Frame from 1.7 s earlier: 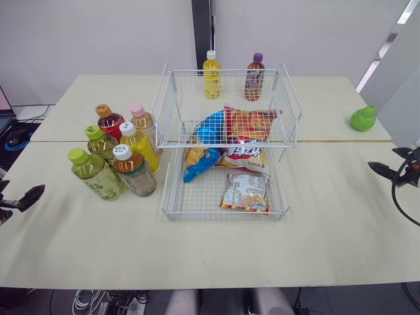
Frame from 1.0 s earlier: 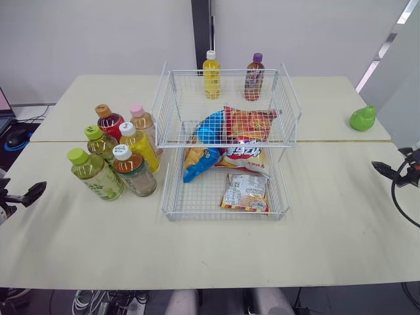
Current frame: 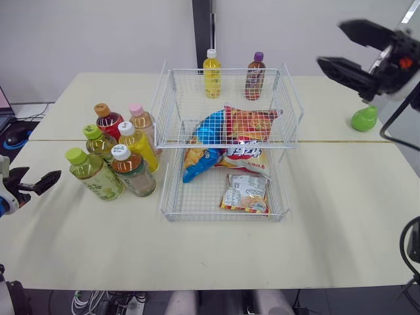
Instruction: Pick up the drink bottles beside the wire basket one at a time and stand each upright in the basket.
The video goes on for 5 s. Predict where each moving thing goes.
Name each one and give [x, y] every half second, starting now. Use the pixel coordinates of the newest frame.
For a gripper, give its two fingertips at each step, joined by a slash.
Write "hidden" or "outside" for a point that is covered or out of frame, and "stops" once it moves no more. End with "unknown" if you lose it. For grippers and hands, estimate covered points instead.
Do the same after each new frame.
pale green plum tea bottle: [98, 175] [98, 175] [98, 175] [98, 175] [98, 175] [98, 175] [96, 175] [68, 149] [69, 84] [163, 20] [186, 34]
left gripper: [30, 167]/[61, 171] [20, 174]/[53, 176] [11, 181]/[44, 182] [2, 172]/[20, 171] [8, 168]/[38, 172] [41, 155]/[74, 161] [66, 146]/[93, 152] [41, 113]/[60, 117] [42, 42]/[60, 47] [148, 0]/[169, 0] [180, 0]/[199, 0]
right gripper: [338, 25]/[316, 60] [307, 46]/[291, 86] [275, 67]/[266, 113] [256, 81]/[250, 131] [251, 76]/[250, 123] [246, 83]/[249, 130] [245, 88]/[249, 137] [246, 85]/[250, 133] [252, 80]/[250, 126] [265, 73]/[253, 117] [273, 77]/[255, 122]

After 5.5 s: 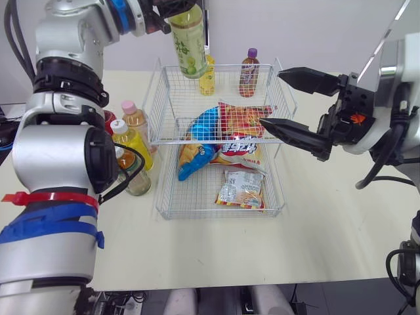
pale green plum tea bottle: [188, 37] [219, 46] [267, 68] [261, 68] [255, 68] stops
green tea bottle with green cap: hidden hidden [106, 150] hidden hidden hidden [106, 150] [106, 150] [104, 151] [92, 133] [81, 43]
left gripper: [184, 0]/[202, 0] [217, 0]/[234, 2] [270, 20]/[290, 35] [224, 11]/[245, 19] [177, 2]/[199, 3] [80, 126]/[114, 125] [25, 190]/[66, 189] [57, 137]/[91, 141] [84, 126]/[108, 132] [80, 100]/[95, 102] [60, 0]/[80, 0]
right gripper: [278, 74]/[259, 120] [281, 73]/[262, 119] [295, 71]/[272, 112] [287, 71]/[267, 113] [278, 70]/[263, 114] [247, 82]/[243, 126] [227, 90]/[229, 134] [235, 86]/[232, 130] [246, 83]/[240, 127] [253, 81]/[245, 125] [259, 67]/[249, 110]

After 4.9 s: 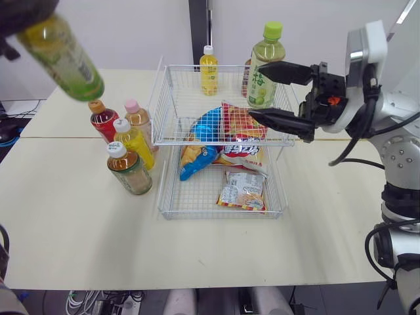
green tea bottle with green cap: [60, 54] [156, 19] [216, 59] [222, 65] [219, 69] stops
red bottle with orange cap: [112, 127] [112, 127] hidden hidden [112, 127] [112, 127] [112, 127] [112, 127] [112, 127] [101, 115] [94, 62]
left gripper: [41, 0]/[60, 0] [138, 1]/[158, 4] [217, 7]/[236, 21] [212, 14]/[233, 25] [157, 0]/[182, 0] [70, 109]/[98, 108] [9, 183]/[40, 182] [57, 120]/[86, 121] [83, 103]/[111, 104] [90, 87]/[104, 89] [79, 28]/[96, 32]
right gripper: [257, 69]/[248, 112] [270, 63]/[253, 106] [286, 63]/[264, 105] [286, 66]/[264, 108] [274, 72]/[256, 114] [247, 85]/[240, 128] [229, 93]/[230, 137] [247, 84]/[241, 128] [257, 81]/[246, 125] [260, 77]/[248, 122] [267, 68]/[253, 113]

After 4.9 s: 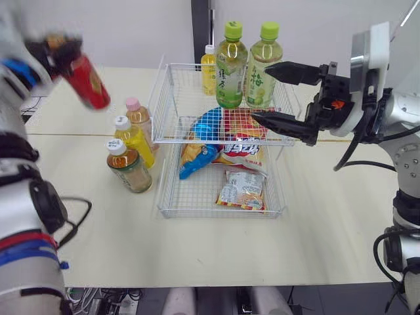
red bottle with orange cap: [80, 73] [150, 18] [177, 54] [184, 67] [188, 69] stops
amber tea bottle with white cap: [131, 171] [131, 171] [131, 171] [131, 171] [131, 171] [131, 171] [131, 171] [131, 171] [129, 171] [113, 155] [81, 77]
left gripper: [66, 35]/[82, 40] [135, 0]/[154, 0] [175, 7]/[194, 13] [181, 14]/[201, 29] [150, 43]/[175, 57] [73, 124]/[106, 135] [67, 157]/[104, 167] [86, 153]/[121, 162] [109, 141]/[135, 148] [101, 121]/[117, 125] [60, 31]/[79, 37]
right gripper: [264, 70]/[251, 115] [279, 63]/[261, 106] [286, 62]/[264, 105] [286, 62]/[264, 106] [273, 71]/[257, 114] [240, 91]/[240, 134] [224, 109]/[231, 151] [227, 111]/[233, 154] [238, 104]/[239, 148] [238, 102]/[238, 145] [242, 94]/[240, 135]

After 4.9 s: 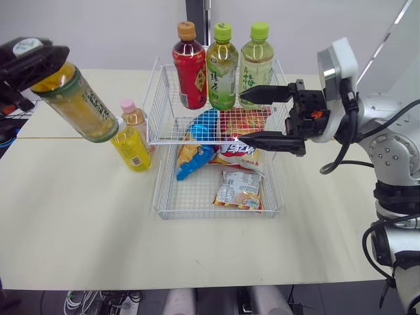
amber tea bottle with white cap: [70, 94] [138, 32] [233, 70] [244, 78] [256, 85] stops
yellow bottle with white cap: [133, 148] [133, 148] [133, 148] [133, 148] [133, 148] [133, 148] [133, 148] [133, 148] [133, 148] [129, 146] [96, 106]
left gripper: [51, 41]/[70, 50] [115, 1]/[138, 3] [233, 3]/[253, 16] [215, 2]/[237, 11] [197, 0]/[220, 5] [54, 88]/[90, 95] [21, 174]/[62, 175] [73, 138]/[108, 142] [113, 120]/[141, 127] [120, 117]/[134, 120] [82, 61]/[98, 69]
right gripper: [239, 96]/[238, 138] [257, 85]/[251, 126] [282, 82]/[268, 121] [277, 86]/[264, 127] [271, 90]/[261, 133] [246, 101]/[248, 145] [231, 110]/[237, 155] [238, 112]/[239, 158] [250, 110]/[245, 156] [245, 88]/[238, 133] [255, 82]/[248, 125]

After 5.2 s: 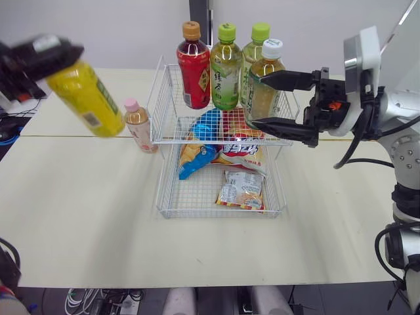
yellow bottle with white cap: [82, 91] [143, 45] [182, 65] [222, 85] stops
peach drink bottle with pink cap: [138, 129] [138, 129] [138, 129] [138, 129] [138, 129] [138, 129] [138, 129] [138, 129] [138, 129] [120, 90] [103, 52]
left gripper: [67, 39]/[84, 49] [131, 0]/[152, 0] [180, 19]/[198, 27] [230, 39]/[244, 54] [213, 0]/[239, 17] [70, 50]/[107, 64] [87, 67]/[121, 79] [105, 85]/[136, 93] [123, 102]/[150, 108] [104, 60]/[128, 63] [86, 17]/[105, 18]
right gripper: [259, 79]/[251, 122] [266, 73]/[256, 117] [271, 75]/[258, 118] [276, 77]/[260, 120] [274, 79]/[259, 121] [246, 91]/[241, 136] [246, 90]/[239, 135] [245, 89]/[237, 135] [245, 88]/[234, 135] [243, 85]/[231, 130] [240, 81]/[227, 125]

